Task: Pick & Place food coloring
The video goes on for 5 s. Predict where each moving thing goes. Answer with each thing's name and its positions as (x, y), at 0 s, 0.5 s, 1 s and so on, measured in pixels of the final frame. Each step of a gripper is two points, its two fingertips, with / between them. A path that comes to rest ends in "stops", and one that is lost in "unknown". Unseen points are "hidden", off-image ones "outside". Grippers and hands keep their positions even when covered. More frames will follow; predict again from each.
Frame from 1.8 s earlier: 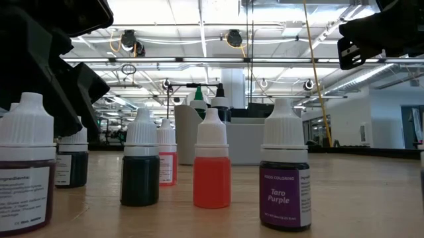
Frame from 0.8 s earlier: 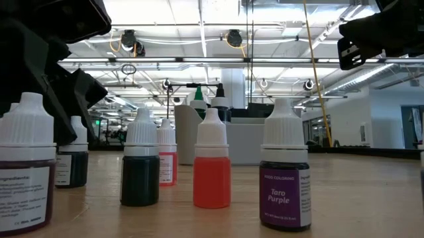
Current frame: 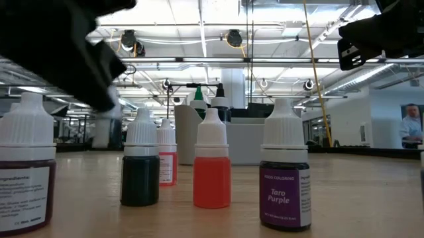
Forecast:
dark food coloring bottle with white cap: (108, 118) hidden (262, 74) (267, 90) (267, 102) hidden hidden (270, 100) (266, 85) (264, 110) hidden
robot's left gripper: (118, 114)/(110, 110) outside (260, 57)/(261, 55) (272, 90)/(275, 89) (268, 94)/(267, 94) (268, 117)/(267, 117) (269, 123)/(269, 123) (272, 93)/(275, 92) (264, 78)/(271, 77) (262, 105)/(269, 104) (264, 117)/(271, 117)
robot's right gripper: (341, 31)/(341, 31) (341, 31)/(341, 31) (341, 30)/(341, 30) (338, 29)/(338, 29) (335, 31)/(335, 31) (335, 32)/(335, 32) (335, 32)/(335, 32) (335, 32)/(335, 32) (335, 28)/(335, 28) (335, 23)/(335, 23) (335, 22)/(335, 23)

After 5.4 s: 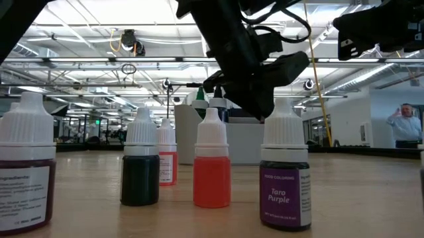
robot's left gripper: (266, 119)/(272, 120) (278, 115)/(281, 116) (270, 122)/(272, 123) (273, 125)/(276, 126) (274, 125)/(279, 126) (243, 24)/(247, 16) (105, 21)/(104, 20) (130, 78)/(129, 78) (133, 74)/(133, 74) (139, 64)/(139, 64) (139, 62)/(139, 62)
robot's right gripper: (335, 22)/(335, 22) (335, 22)/(335, 23) (335, 23)/(335, 23) (335, 22)/(335, 22) (335, 20)/(335, 20) (336, 13)/(335, 13) outside outside outside outside outside/(379, 53)

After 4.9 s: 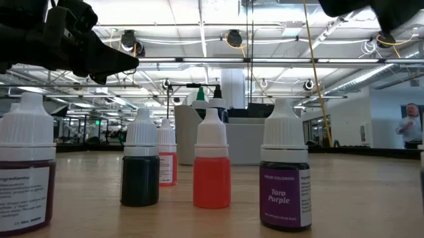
dark blue food coloring bottle: (423, 165) (423, 165) (423, 165) (423, 165) (370, 139) (308, 109) (255, 91) (241, 115) hidden hidden hidden
robot's left gripper: (139, 62)/(139, 62) (138, 67)/(138, 67) stops
robot's right gripper: outside/(374, 35) outside/(356, 84) outside/(360, 147) outside/(356, 149) outside/(391, 176) (273, 13)/(270, 15) (250, 95)/(251, 96) (238, 120)/(239, 120) (238, 135)/(239, 135) (237, 135)/(239, 135) (249, 53)/(250, 57)

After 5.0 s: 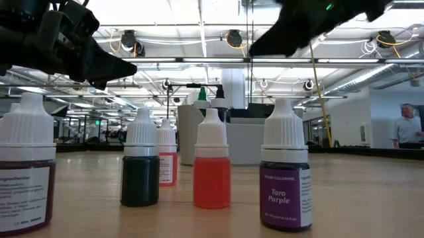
robot's left gripper: (137, 69)/(137, 69) (133, 84)/(133, 84) (97, 78)/(97, 77) outside outside outside outside outside outside outside outside
robot's right gripper: (249, 53)/(250, 57) (309, 75)/(309, 75) (320, 70)/(320, 70) (317, 58)/(317, 58) (319, 65)/(319, 65) stops

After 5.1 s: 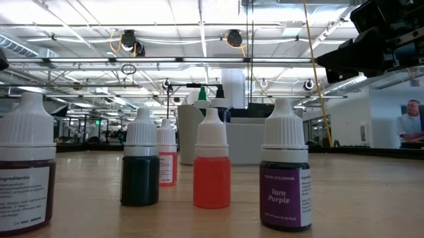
robot's left gripper: outside outside (10, 119)/outside (18, 127)/outside (4, 133)/outside (6, 132)/outside outside outside outside (240, 0)/outside (269, 82)/(272, 80)
robot's right gripper: (318, 62)/(318, 62) (318, 62)/(318, 62) (318, 62)/(318, 62) (318, 61)/(318, 61) (318, 61)/(318, 61) (318, 61)/(318, 61) (318, 60)/(318, 60) (317, 60)/(317, 60) (317, 60)/(317, 60) (318, 62)/(318, 62) (320, 70)/(320, 70)

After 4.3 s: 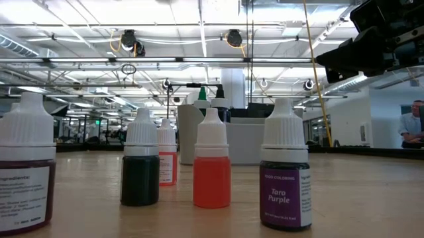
robot's left gripper: outside (267, 40)/(270, 37) (268, 105)/(271, 105) (272, 125)/(275, 125) (270, 129)/(274, 129) (273, 132)/(278, 132) (212, 45)/(213, 39) outside (108, 64)/(106, 63) (95, 58)/(94, 58) (92, 42)/(89, 42)
robot's right gripper: (318, 61)/(318, 61) (320, 69)/(320, 69) (320, 71)/(320, 71) (320, 66)/(320, 66) (319, 64)/(319, 64) (319, 60)/(319, 60) (327, 55)/(327, 55) (354, 38)/(354, 38) outside (290, 16)/(288, 16) (298, 71)/(251, 86)

